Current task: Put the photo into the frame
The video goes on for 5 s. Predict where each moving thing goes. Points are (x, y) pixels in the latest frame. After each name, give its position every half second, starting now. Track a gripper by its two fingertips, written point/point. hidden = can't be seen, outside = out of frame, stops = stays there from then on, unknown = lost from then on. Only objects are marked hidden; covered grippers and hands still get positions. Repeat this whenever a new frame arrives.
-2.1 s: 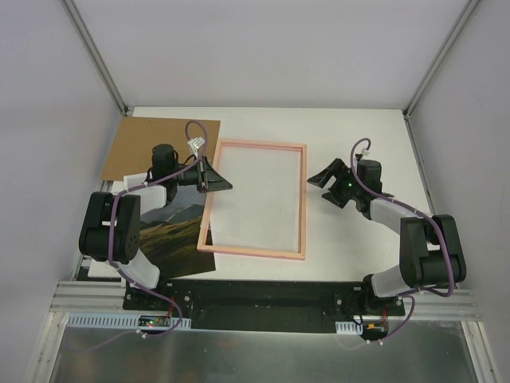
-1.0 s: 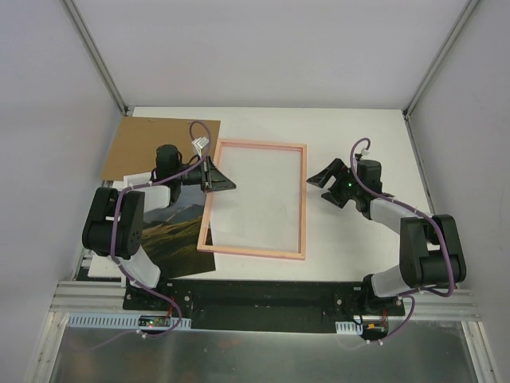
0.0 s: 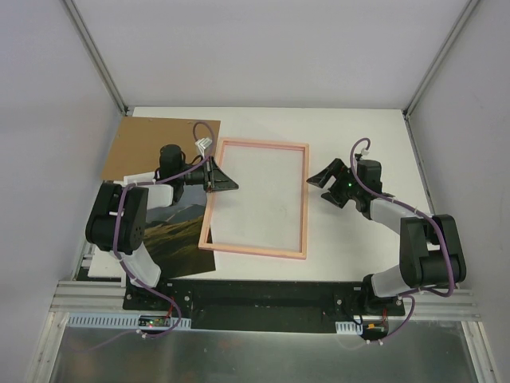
robot's left gripper: (238, 184)/(238, 184) (239, 184)/(239, 184) (241, 184)/(241, 184) (241, 185)/(241, 185) (241, 187)/(241, 187) (241, 186)/(241, 186) (241, 186)/(241, 185) (241, 188)/(242, 188) (241, 191)/(241, 190) (244, 191)/(244, 190) (244, 194)/(245, 194)
robot's right gripper: (309, 180)/(322, 194) (305, 181)/(318, 195) (298, 185)/(312, 198) stops

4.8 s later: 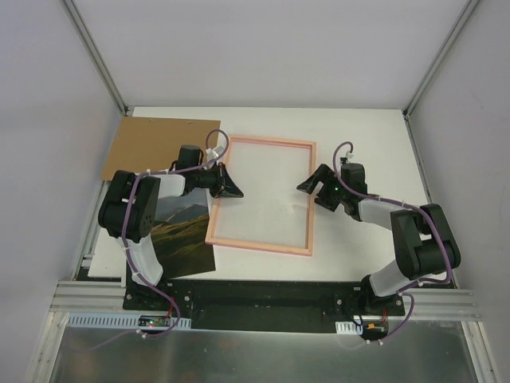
robot's left gripper: (244, 193)/(245, 193) (243, 197)/(246, 195) (243, 199)/(246, 197) (244, 199)/(247, 198) (245, 200)/(248, 198) (247, 199)/(250, 197) (249, 200)/(252, 198) (250, 200)/(253, 198) (249, 201)/(254, 199) (245, 204)/(253, 200) (239, 201)/(249, 196)
robot's right gripper: (297, 187)/(313, 199) (296, 188)/(312, 200) (295, 191)/(313, 202) (265, 196)/(289, 195) (255, 205)/(280, 200) (261, 200)/(287, 194) (238, 212)/(263, 202) (226, 220)/(250, 206) (228, 222)/(251, 208) stops

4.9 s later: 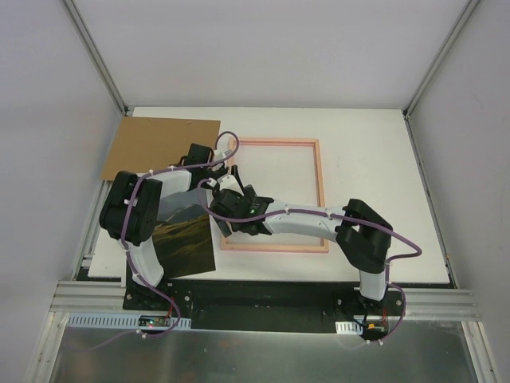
pink wooden picture frame: (274, 195) (274, 195) (274, 195) (274, 195) (274, 195) (274, 195) (274, 195) (274, 194) (275, 190) (285, 199) (298, 212)
clear glass pane: (274, 195) (274, 195) (274, 195) (274, 195) (274, 195) (274, 195) (274, 195) (274, 194) (275, 190) (285, 199) (298, 212)
robot's left gripper: (241, 201)/(250, 197) (234, 200)/(245, 196) (223, 198)/(236, 192) (216, 198)/(230, 192) (212, 192)/(222, 188) (218, 181)/(222, 180) (226, 155)/(232, 154) (229, 153)/(233, 152) (230, 149)/(234, 149) (237, 153)/(241, 153) (256, 165)/(261, 165)
robot's right gripper: (229, 223)/(252, 210) (229, 225)/(252, 211) (228, 227)/(251, 214) (225, 229)/(247, 215) (255, 191)/(282, 186) (303, 189)/(329, 193) (302, 191)/(328, 195) (300, 193)/(325, 196) (299, 193)/(325, 196) (301, 192)/(326, 195) (304, 194)/(330, 197)

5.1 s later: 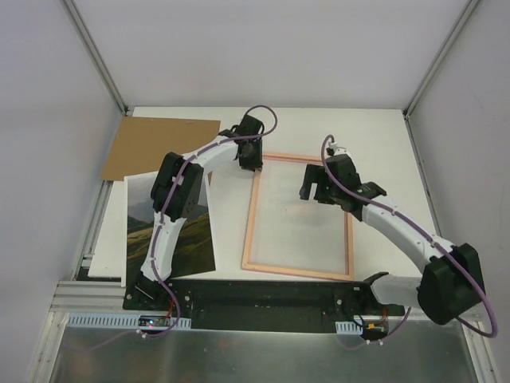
robot's left gripper: (255, 169)/(261, 169) (248, 172)/(253, 171) (251, 185)/(252, 185) (253, 187)/(254, 187) (250, 185)/(252, 185) (187, 197)/(194, 192) (163, 228)/(169, 219) (164, 236)/(170, 228) (165, 237)/(171, 229) (166, 235)/(172, 227) (176, 228)/(187, 219)
robot's right gripper: (302, 192)/(327, 195) (276, 167)/(286, 169) (266, 164)/(266, 164) (263, 164)/(263, 164) (263, 162)/(264, 163) (243, 154)/(252, 156) (203, 191)/(215, 192) (199, 183)/(212, 184) (194, 183)/(207, 185) (195, 192)/(203, 194) (203, 198)/(203, 198)

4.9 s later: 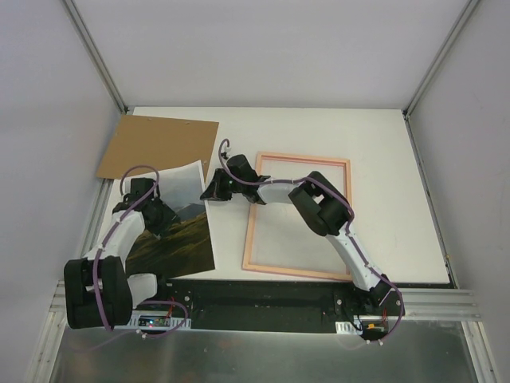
landscape photo: (167, 223) (182, 220) (191, 221) (196, 220) (203, 218) (214, 210) (249, 195) (282, 202) (284, 217) (292, 210) (300, 210)
robot's left gripper: (171, 231)/(179, 222) (198, 214)/(214, 211) (208, 210)/(226, 211) (219, 209)/(237, 212) (223, 208)/(236, 210) (229, 204)/(231, 204) (260, 162)/(262, 163) (271, 173)/(272, 173) (252, 197)/(253, 197) (258, 194)/(259, 194) (266, 197)/(267, 196)
robot's right gripper: (202, 197)/(202, 197) (212, 191)/(212, 191) (222, 192)/(222, 192) (226, 190)/(226, 190) (231, 187)/(231, 187) (235, 179)/(247, 183) (343, 135)/(367, 148) (359, 166)/(386, 181) (350, 177)/(377, 190) (347, 178)/(374, 190) (346, 179)/(373, 190)

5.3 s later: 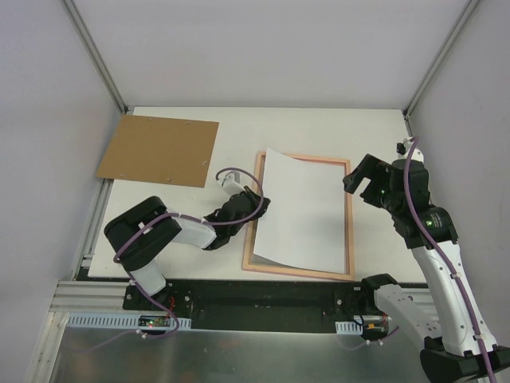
pink wooden picture frame: (300, 215) (300, 215) (302, 215) (304, 215) (304, 215) (305, 215) (325, 211) (344, 208) stops
landscape photo: (302, 211) (303, 212) (305, 212) (304, 212) (305, 213) (306, 213) (326, 210) (345, 207) stops
robot's left gripper: (268, 199)/(269, 198) (268, 200)/(269, 200) (271, 202)/(272, 201) (263, 202)/(276, 197) (232, 196)/(242, 191) (239, 209)/(241, 209) (275, 201)/(276, 201) (272, 198)/(278, 197) (202, 172)/(208, 170) (198, 163)/(204, 161) (199, 159)/(206, 157)
robot's right gripper: (346, 179)/(373, 191) (346, 180)/(373, 191) (345, 180)/(372, 191) (344, 180)/(371, 191) (339, 182)/(365, 193) (335, 184)/(361, 195) (335, 185)/(361, 195) (335, 186)/(361, 195) (329, 187)/(355, 195) (326, 189)/(351, 197) (324, 191)/(349, 197)

